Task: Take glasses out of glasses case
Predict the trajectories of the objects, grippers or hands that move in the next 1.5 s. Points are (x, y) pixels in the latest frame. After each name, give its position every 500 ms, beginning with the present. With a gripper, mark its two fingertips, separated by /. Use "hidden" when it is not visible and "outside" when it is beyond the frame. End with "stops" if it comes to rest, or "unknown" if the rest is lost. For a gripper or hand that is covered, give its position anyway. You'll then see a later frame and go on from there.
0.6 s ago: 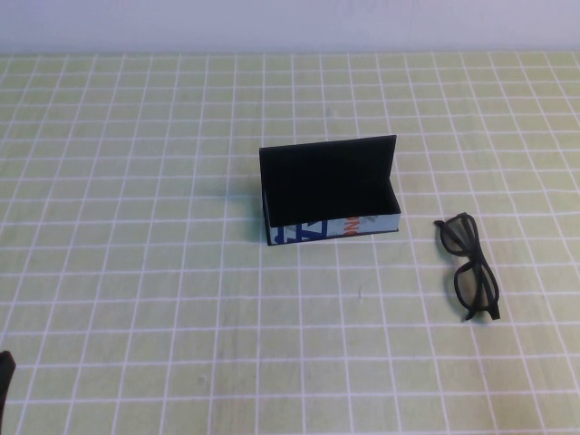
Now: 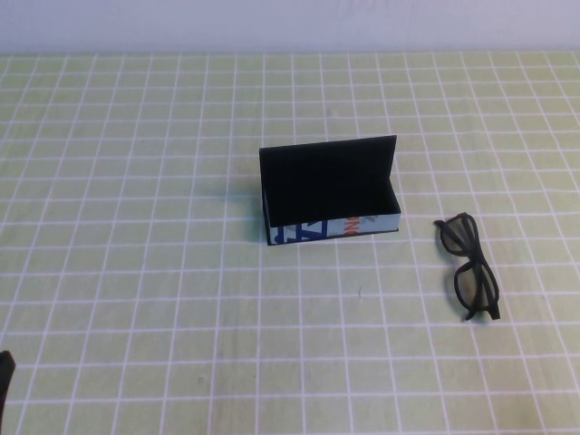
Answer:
robot's left gripper: (4, 359)/(4, 359) (5, 359)/(5, 359) outside outside

